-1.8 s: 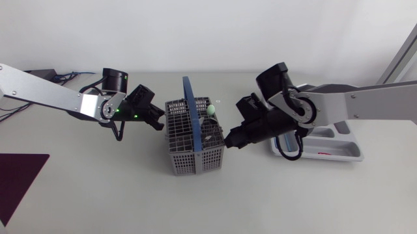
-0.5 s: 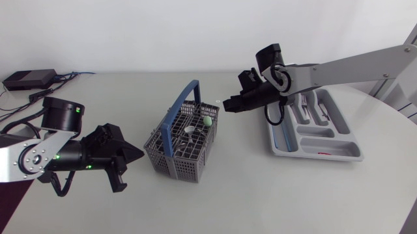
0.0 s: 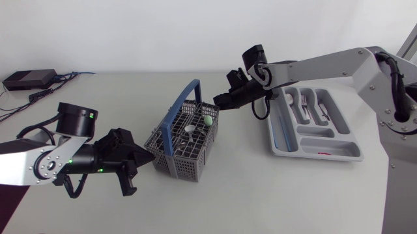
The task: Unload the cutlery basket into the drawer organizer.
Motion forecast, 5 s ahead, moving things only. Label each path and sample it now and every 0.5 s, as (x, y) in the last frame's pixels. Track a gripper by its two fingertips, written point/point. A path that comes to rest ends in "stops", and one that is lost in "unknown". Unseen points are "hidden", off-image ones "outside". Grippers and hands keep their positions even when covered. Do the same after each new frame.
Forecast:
round-bowled metal spoon: (184, 152) (171, 146) (163, 140) (163, 135) stops
oval metal spoon: (199, 139) (189, 143) (182, 143) stops
mint green spoon: (207, 128) (203, 137) (199, 141) (197, 141) stops
robot's left gripper: (154, 161)/(157, 168) (151, 146)/(154, 152) (159, 130)/(162, 135) (159, 129)/(162, 133) (158, 132)/(161, 137) (135, 126)/(140, 132) (125, 120)/(133, 150) (146, 130)/(143, 165) (157, 121)/(148, 147) (159, 123)/(150, 140) (161, 125)/(155, 136)
robot's right gripper: (214, 110)/(215, 110) (222, 122)/(222, 122) (230, 140)/(231, 140) (227, 143)/(228, 142) (229, 143)/(230, 143) (242, 145)/(248, 143) (239, 160)/(258, 146) (231, 170)/(249, 146) (229, 172)/(247, 147) (223, 173)/(240, 147) (219, 175)/(236, 148)

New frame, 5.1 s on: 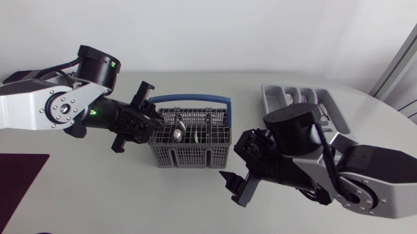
round-bowled metal spoon: (162, 135) (162, 135) (160, 129) (156, 121) (156, 116) (185, 124) (226, 134) (240, 135) (245, 139) (245, 139) (253, 143)
robot's left gripper: (162, 123)/(157, 132) (159, 128)/(157, 133) (155, 124)/(153, 128) (149, 109)/(148, 114) (130, 95)/(130, 101) (168, 98)/(170, 106) (210, 122)/(213, 127) (220, 125)/(223, 130) (224, 129)/(228, 134) (224, 130)/(228, 135) (216, 100)/(233, 121)
robot's right gripper: (219, 175)/(236, 148) (220, 173)/(236, 146) (218, 181)/(234, 151) (221, 186)/(238, 154) (225, 179)/(244, 146) (238, 161)/(264, 127) (233, 151)/(258, 120) (232, 141)/(245, 123) (237, 136)/(242, 128) (240, 136)/(241, 136) (246, 143)/(246, 143)

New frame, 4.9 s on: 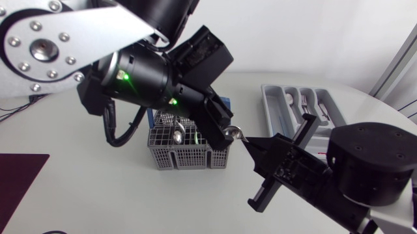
round-bowled metal spoon: (248, 143) (273, 143) (298, 143) (316, 143) (322, 144) (324, 147) (326, 151) (326, 151) (326, 151) hidden hidden
robot's left gripper: (222, 111)/(235, 130) (179, 68)/(199, 92) (169, 93)/(179, 123) (167, 113)/(169, 145) (169, 124)/(164, 156) (172, 135)/(162, 164) (170, 132)/(163, 161) (168, 128)/(177, 149) (165, 139)/(179, 148) (171, 131)/(185, 137) (173, 141)/(184, 145)
robot's right gripper: (243, 140)/(244, 140) (271, 146)/(271, 146) (292, 153)/(292, 153) (312, 141)/(312, 141) (317, 149)/(317, 149) (318, 144)/(320, 131) (288, 148)/(294, 125) (266, 144)/(276, 122) (250, 150)/(262, 126) (236, 154)/(250, 127) (237, 160)/(251, 132)

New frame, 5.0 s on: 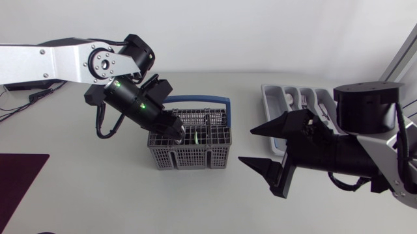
oval metal spoon: (179, 145) (178, 143) (177, 142) (174, 136) (173, 125) (182, 136) (197, 177) (206, 180) (210, 179) (231, 175) (256, 171)
robot's left gripper: (173, 141)/(184, 145) (180, 144)/(185, 145) (177, 140)/(181, 142) (175, 129)/(178, 131) (169, 117)/(172, 119) (178, 136)/(180, 142) (187, 194)/(183, 204) (195, 194)/(192, 203) (198, 193)/(195, 201) (200, 192)/(197, 200) (211, 150)/(202, 189)
robot's right gripper: (237, 160)/(251, 132) (238, 164)/(251, 135) (233, 169)/(246, 138) (232, 171)/(245, 138) (233, 173)/(248, 139) (235, 197)/(244, 158) (233, 193)/(236, 155) (212, 192)/(214, 162) (209, 183)/(210, 172) (211, 185)/(211, 184) (223, 190)/(223, 190)

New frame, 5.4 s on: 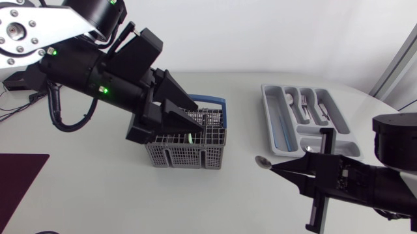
oval metal spoon: (277, 168) (310, 159) (324, 143) (325, 144) (326, 149) stops
robot's left gripper: (197, 115)/(203, 145) (185, 122)/(196, 150) (183, 129)/(193, 156) (180, 128)/(190, 155) (179, 131)/(189, 157) (176, 135)/(191, 161) (168, 133)/(186, 155) (161, 126)/(177, 148) (157, 136)/(170, 163) (149, 134)/(162, 159) (143, 130)/(156, 155)
robot's right gripper: (269, 170)/(269, 170) (304, 160)/(304, 160) (321, 144)/(321, 144) (323, 144)/(323, 144) (324, 145)/(328, 131) (313, 137)/(324, 119) (278, 145)/(291, 125) (251, 141)/(266, 121) (208, 139)/(225, 128) (188, 124)/(208, 116) (179, 127)/(200, 119)

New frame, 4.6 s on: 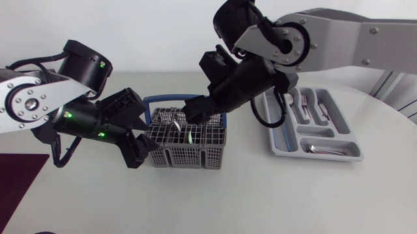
robot's left gripper: (148, 133)/(160, 158) (142, 130)/(154, 154) (140, 128)/(152, 152) (138, 129)/(149, 153) (137, 132)/(148, 156) (137, 134)/(148, 157) (137, 134)/(148, 157) (137, 134)/(148, 157) (140, 138)/(151, 161) stops
robot's right gripper: (186, 123)/(206, 116) (177, 130)/(202, 121) (167, 126)/(195, 113) (170, 129)/(199, 115) (177, 127)/(209, 122) (179, 132)/(207, 131) (188, 127)/(201, 127) (183, 136)/(196, 136) (186, 137)/(195, 137) (188, 138)/(193, 138) (188, 138)/(189, 138)

